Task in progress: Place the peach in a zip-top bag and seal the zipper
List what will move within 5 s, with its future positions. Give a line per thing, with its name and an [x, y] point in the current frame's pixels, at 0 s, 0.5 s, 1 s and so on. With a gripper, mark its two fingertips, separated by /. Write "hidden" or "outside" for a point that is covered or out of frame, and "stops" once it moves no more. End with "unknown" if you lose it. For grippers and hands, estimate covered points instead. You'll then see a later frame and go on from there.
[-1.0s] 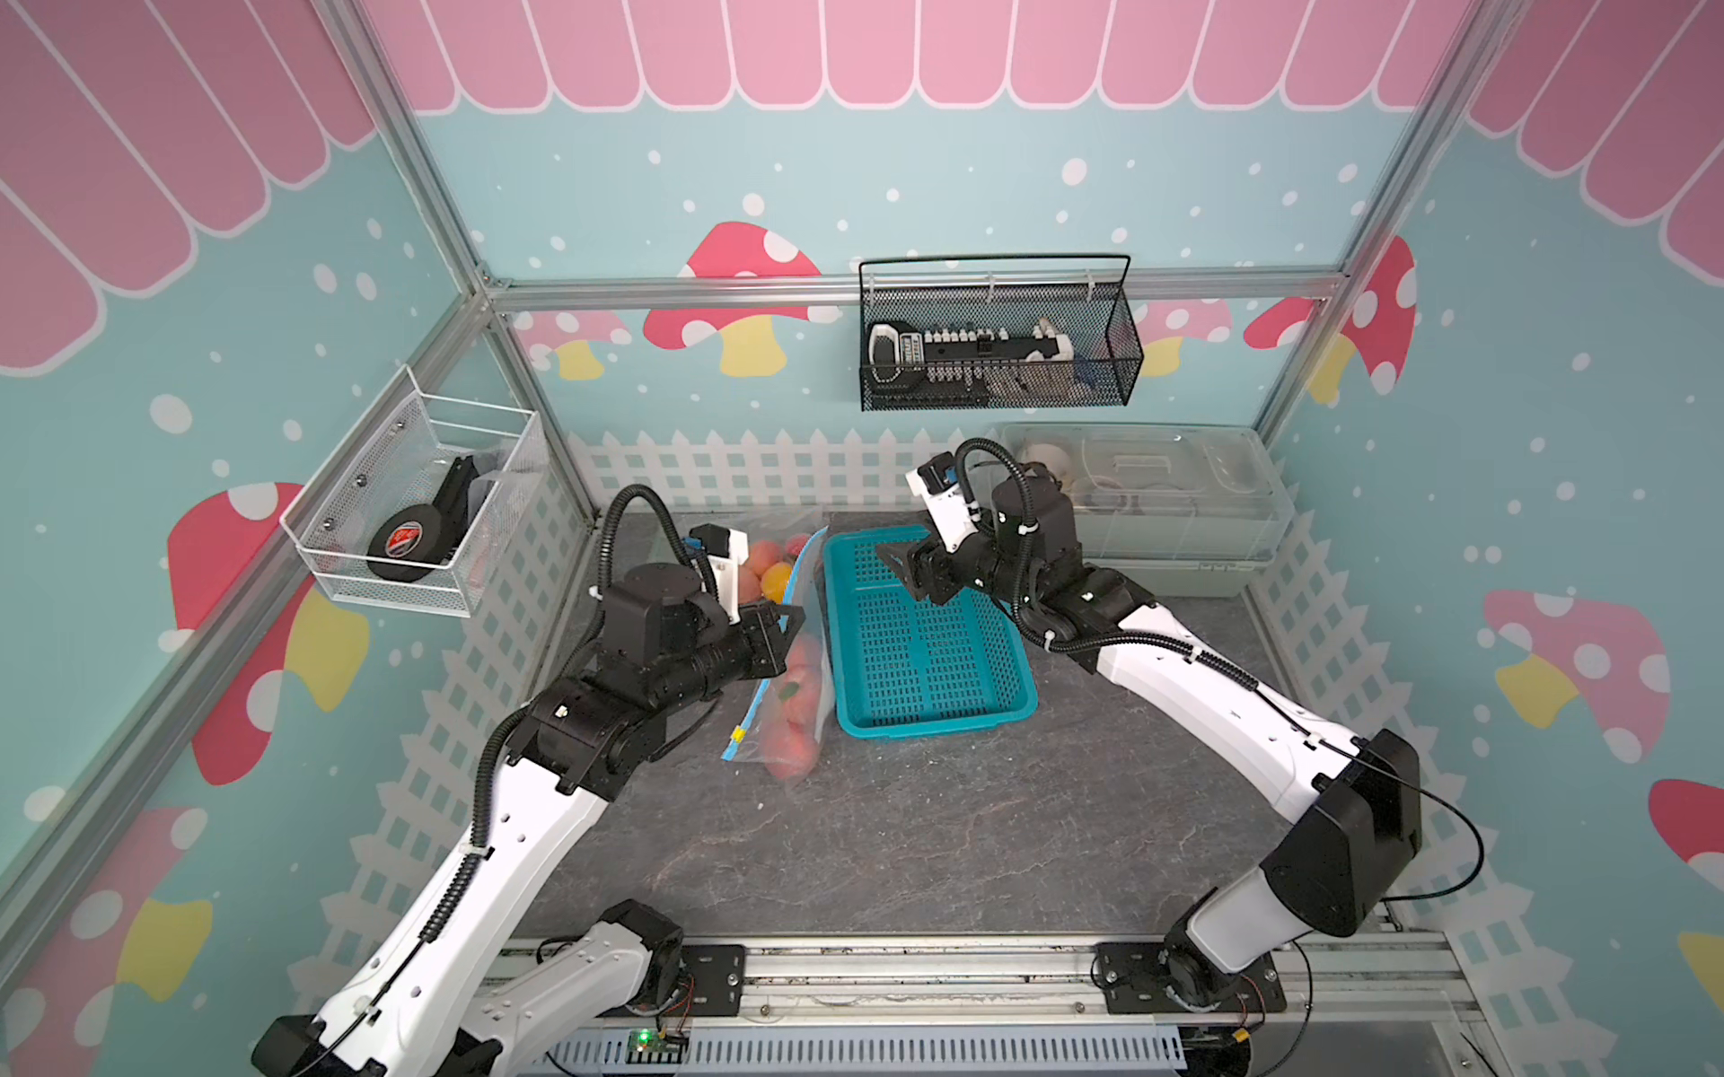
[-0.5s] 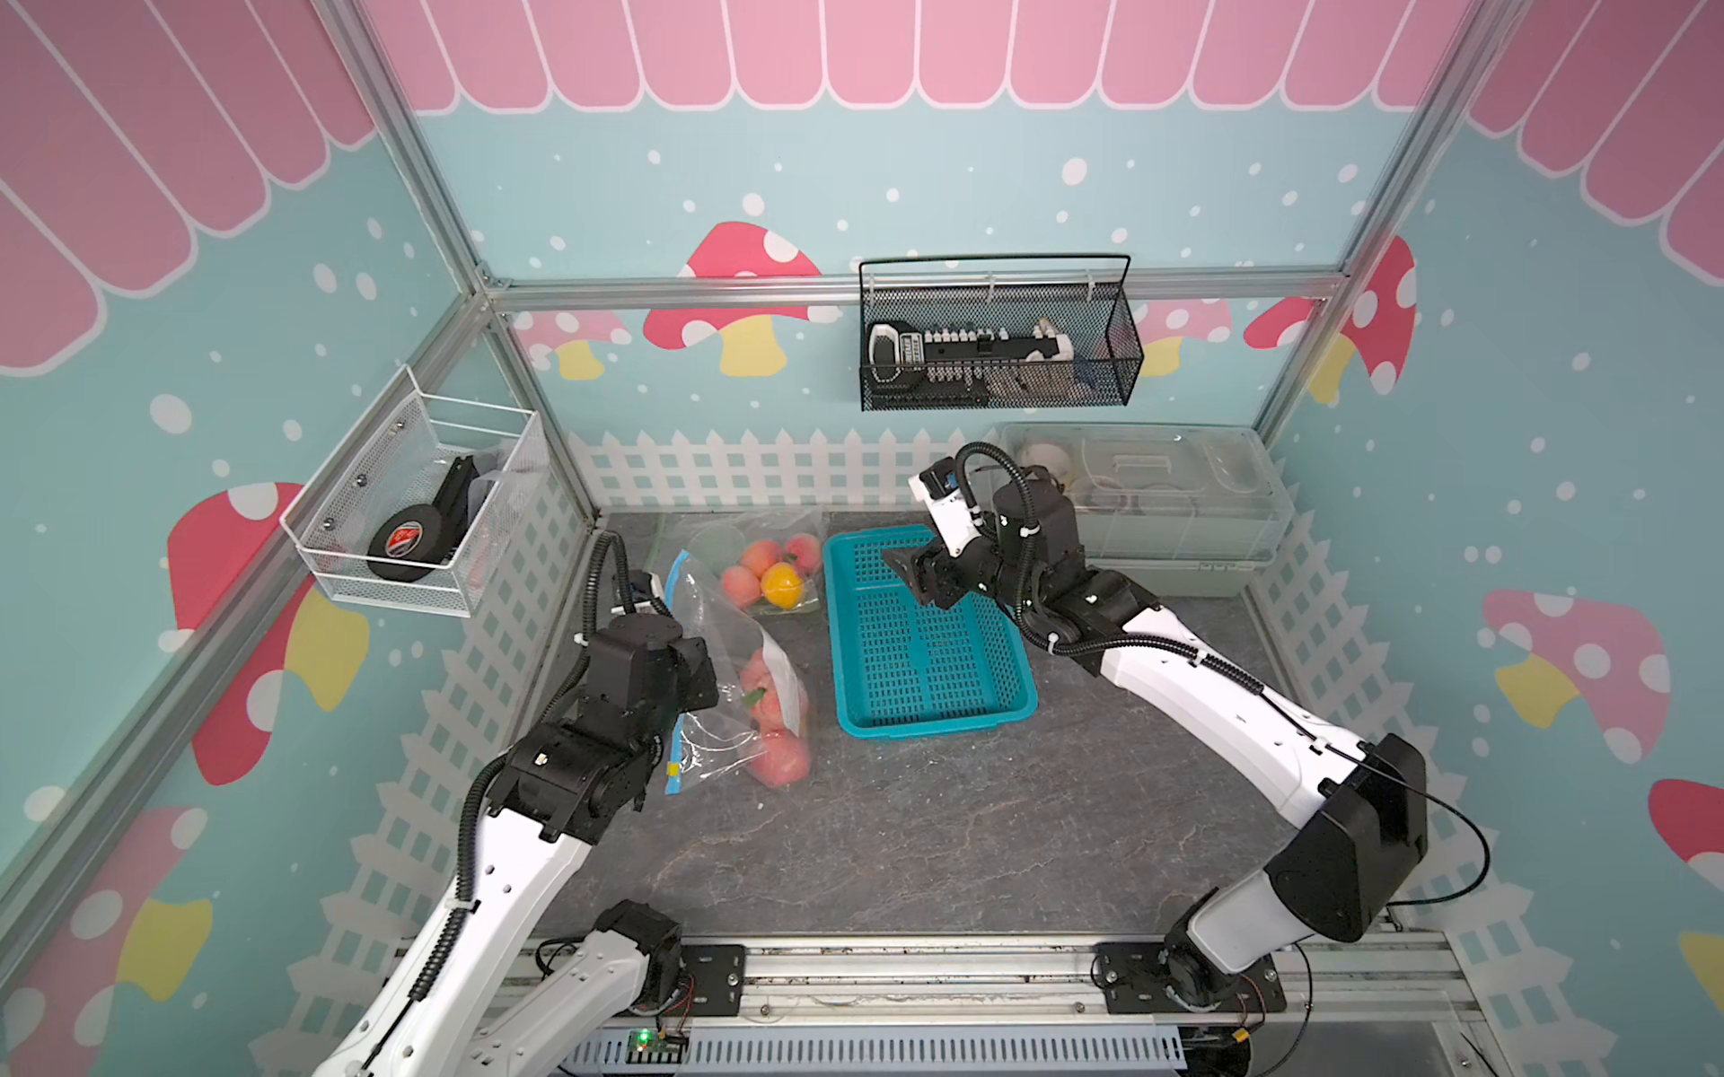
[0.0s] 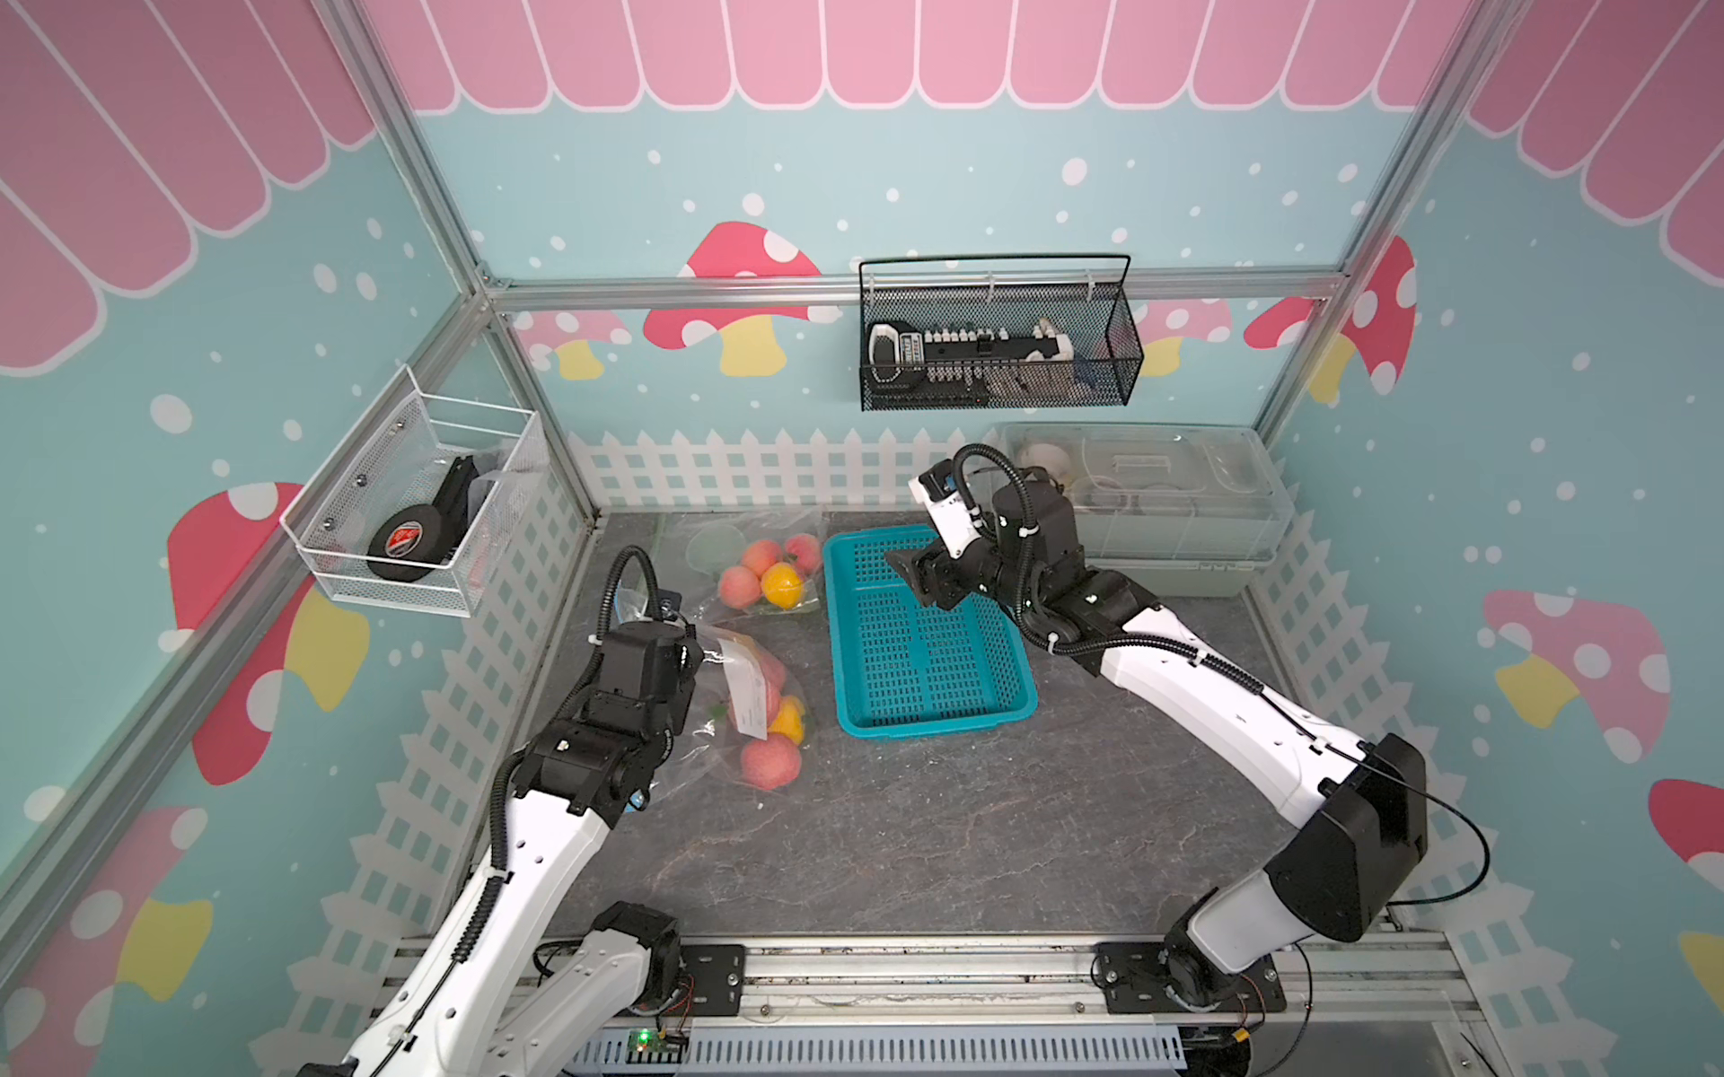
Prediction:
robot's left gripper: [639, 668]/[641, 669] [635, 672]/[637, 672] [643, 662]/[644, 663] [629, 665]/[631, 666] [600, 650]/[651, 669] [590, 603]/[665, 597] [610, 633]/[674, 601] [617, 647]/[686, 623] [669, 649]/[735, 648] stops
robot's right gripper: [887, 555]/[925, 526] [887, 555]/[926, 526] [889, 554]/[928, 525] [891, 553]/[930, 524] [891, 553]/[930, 523] [940, 570]/[986, 546] [1052, 597]/[1110, 589] [1135, 643]/[1196, 648] [1127, 664]/[1189, 668] stops

